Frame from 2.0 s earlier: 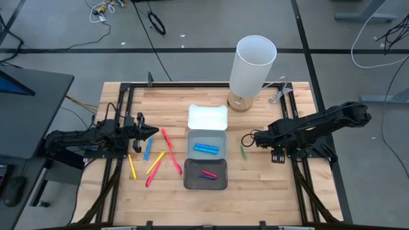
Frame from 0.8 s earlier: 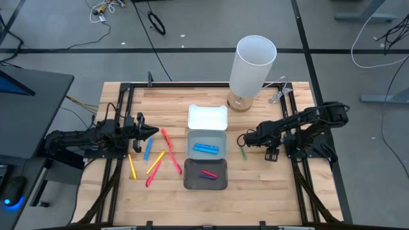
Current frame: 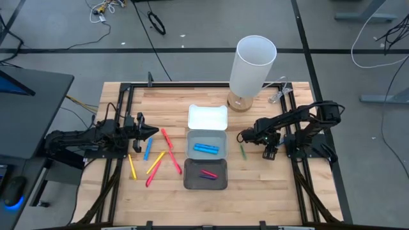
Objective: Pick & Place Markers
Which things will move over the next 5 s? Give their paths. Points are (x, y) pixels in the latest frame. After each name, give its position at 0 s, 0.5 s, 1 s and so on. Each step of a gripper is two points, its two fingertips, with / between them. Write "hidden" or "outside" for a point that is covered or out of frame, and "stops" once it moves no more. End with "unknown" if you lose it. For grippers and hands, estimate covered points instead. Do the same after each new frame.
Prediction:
teal marker: (277, 146) (277, 146) (277, 146) (277, 146) (277, 146) (277, 146) (277, 146) (277, 146) (275, 146) (271, 145) (267, 144)
robot's right gripper: (275, 150)/(276, 144) (275, 148)/(276, 146) (261, 148)/(262, 146) (256, 145)/(258, 145) (262, 147)/(265, 143) (267, 144)/(266, 137) (273, 146)/(273, 140) (274, 149)/(273, 143) (273, 149)/(272, 143) (272, 145)/(272, 145) (263, 144)/(263, 144)

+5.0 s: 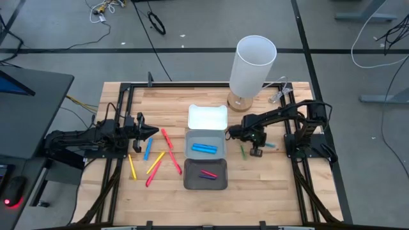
teal marker: (267, 144) (267, 148) (268, 151) (265, 160) (269, 172) (268, 174) (257, 176) (241, 177) (231, 176) hidden hidden
robot's right gripper: (263, 144)/(263, 144) (262, 147)/(262, 147) (265, 150)/(265, 150) (260, 157)/(260, 157) (265, 171)/(265, 171) (264, 172)/(264, 172) (253, 175)/(253, 175) (237, 175)/(237, 175) (223, 172)/(223, 172) (213, 172)/(213, 172) (210, 173)/(210, 173)

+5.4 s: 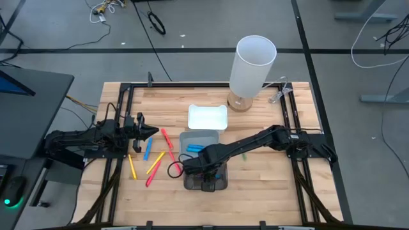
robot's right gripper: (208, 174)/(208, 174) (208, 175)/(208, 175) (207, 177)/(207, 177) (205, 177)/(206, 175) (204, 179)/(205, 170) (203, 181)/(204, 169) (205, 180)/(206, 167) (208, 179)/(208, 166) (209, 172)/(212, 160) (207, 171)/(215, 161) (217, 163)/(226, 155)

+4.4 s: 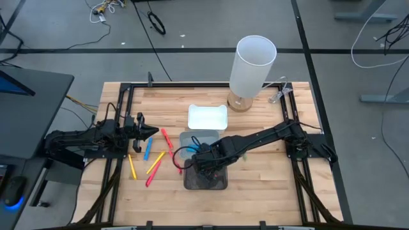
robot's right gripper: (207, 171)/(215, 161) (213, 165)/(222, 156) (225, 158)/(235, 151) (231, 149)/(242, 143) (237, 147)/(248, 143) (237, 148)/(248, 144) (237, 149)/(247, 146) (237, 151)/(248, 147) (238, 152)/(247, 148) (239, 151)/(245, 149) (241, 151)/(244, 150)

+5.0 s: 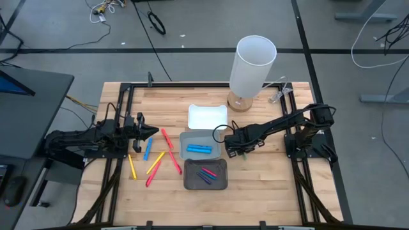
green marker: (243, 152) (243, 152) (247, 150) (250, 146) (253, 142) (250, 145) (242, 149) (235, 152) (229, 155) (222, 157) (220, 159)
robot's right gripper: (241, 151)/(244, 150) (243, 151)/(244, 151) (245, 149)/(246, 149) (247, 146)/(248, 146) (249, 141)/(249, 141) (249, 145)/(249, 144) (238, 149)/(239, 148) (228, 154)/(228, 153) (218, 158)/(218, 158) (212, 160)/(212, 160) (212, 160)/(212, 159)

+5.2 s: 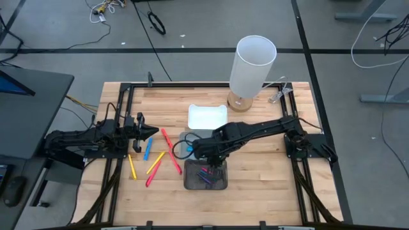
green marker: (219, 160) (212, 168) (210, 172) (207, 174) stops
robot's right gripper: (212, 162)/(212, 161) (209, 168)/(209, 167) (206, 172)/(206, 171) (205, 174)/(205, 173) (204, 176)/(204, 175) (202, 176)/(203, 176) (202, 179)/(203, 173) (202, 181)/(203, 171) (202, 181)/(202, 170) (203, 178)/(203, 167) (205, 173)/(205, 162)

